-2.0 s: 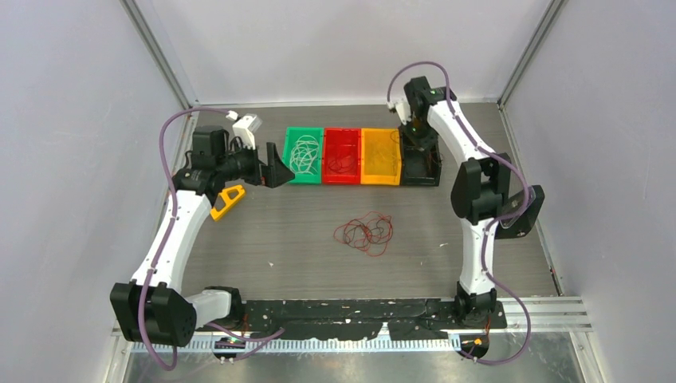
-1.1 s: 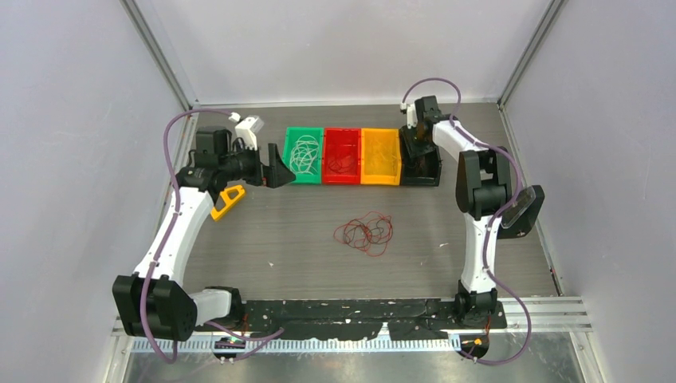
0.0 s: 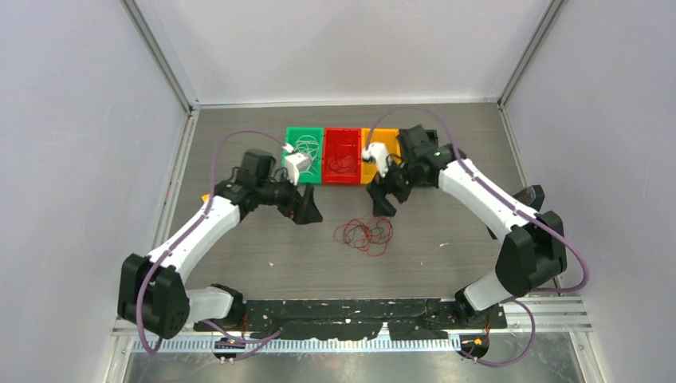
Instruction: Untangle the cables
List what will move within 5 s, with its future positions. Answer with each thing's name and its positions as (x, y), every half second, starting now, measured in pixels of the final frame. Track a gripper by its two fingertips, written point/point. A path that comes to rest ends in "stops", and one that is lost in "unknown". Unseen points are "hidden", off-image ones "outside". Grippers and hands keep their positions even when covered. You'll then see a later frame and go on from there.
red cable: (364, 234) (364, 234) (364, 234) (359, 226) (334, 200) (312, 196) (291, 196) (299, 167) (305, 138) (300, 127) (303, 189)
dark brown cable: (368, 232) (368, 232) (368, 232) (369, 230) (362, 215) (326, 218) (282, 225) (302, 190) (339, 181) (375, 193) (389, 229)
robot's left gripper: (306, 204)/(322, 217) (356, 210)/(367, 222) (364, 217)/(364, 218) (350, 194)/(350, 194) (304, 142)/(304, 143) (270, 114)/(271, 115) (286, 111)/(287, 112) (286, 101)/(286, 102) (284, 84)/(285, 85) (217, 36)/(218, 36) (181, 6)/(182, 6)
robot's right gripper: (376, 212)/(387, 192) (389, 219)/(404, 209) (388, 222)/(401, 216) (385, 218)/(392, 214) (385, 219)/(391, 214) (389, 221)/(397, 212) (373, 206)/(385, 178) (321, 219)/(330, 190) (326, 179)/(327, 178) (380, 194)/(380, 194) (415, 231)/(415, 231)

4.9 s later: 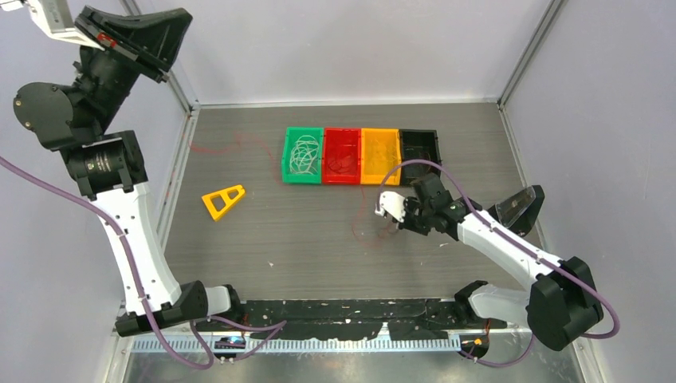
red cable: (296, 175) (333, 246) (333, 244) (330, 246) (302, 248) (298, 250) (294, 251) (294, 251) (294, 251) (304, 247) (320, 213)
dark brown cable: (388, 227) (394, 234) (383, 218) (387, 218) (406, 226) (398, 222) (401, 220) hidden hidden (401, 220) (401, 220)
robot's left gripper: (187, 9)/(187, 9) (251, 86)/(262, 101) (327, 230)/(324, 263) (358, 259)/(356, 263) (303, 257)/(302, 258) (300, 245)/(300, 246) (269, 201)/(282, 227) (235, 188)/(259, 200) (224, 181)/(250, 188) (223, 174)/(248, 179) (224, 163)/(248, 167)
robot's right gripper: (408, 224)/(408, 223) (407, 223)/(407, 223) (391, 215)/(392, 214) (390, 219)/(390, 218) (413, 225)/(416, 221) (411, 218)/(419, 201) (358, 228)/(364, 200) (292, 261)/(292, 232) (295, 267)/(296, 239) (298, 255)/(298, 255) (312, 174)/(312, 173)

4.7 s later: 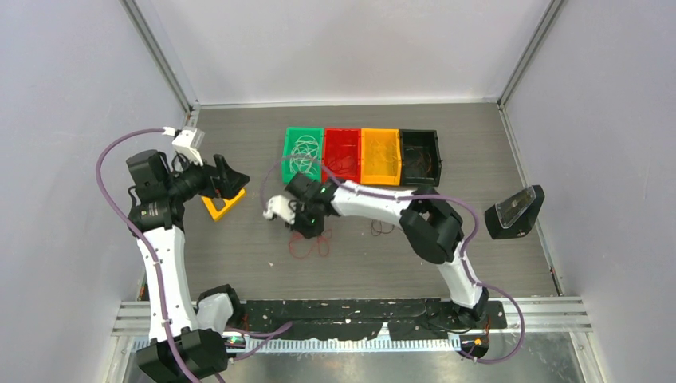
red cable: (308, 242) (326, 196) (340, 162) stops
robot's left gripper: (224, 170)/(248, 176) (224, 160)/(247, 163) (224, 158)/(247, 161) (225, 160)/(247, 163) (224, 158)/(246, 160) (224, 158)/(246, 160) (224, 156)/(247, 160) (271, 174)/(289, 191) (268, 176)/(288, 189) stops
robot's right gripper: (308, 236)/(308, 235) (318, 157)/(318, 157) (340, 157)/(340, 156) (346, 143)/(346, 143) (346, 155)/(347, 154) (345, 156)/(351, 149) (337, 146)/(357, 126) (397, 220)/(411, 194) (399, 238)/(404, 212) (404, 237)/(407, 212) (391, 226)/(390, 198)

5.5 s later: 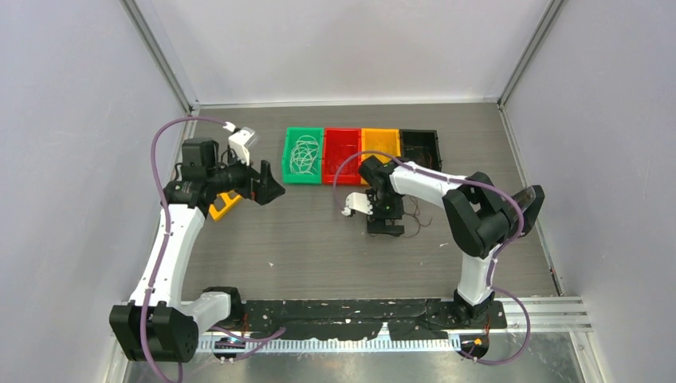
dark brown cable: (401, 220) (391, 183) (395, 137) (416, 128) (416, 140) (419, 157) (421, 162) stops
robot's left gripper: (262, 177)/(285, 189) (261, 177)/(284, 189) (267, 173)/(288, 184) (267, 172)/(288, 183) (265, 172)/(287, 183) (265, 172)/(287, 183) (265, 172)/(287, 182) (266, 171)/(287, 181) (265, 170)/(287, 180) (265, 170)/(287, 181) (259, 156)/(282, 167)
robot's right gripper: (397, 234)/(395, 210) (380, 195)/(380, 195) (404, 140)/(404, 140) (417, 114)/(417, 114) (413, 148)/(413, 148) (421, 172)/(422, 172) (413, 164)/(426, 161) (409, 152)/(423, 147) (405, 142)/(412, 139) (413, 163)/(413, 163) (404, 144)/(422, 136)

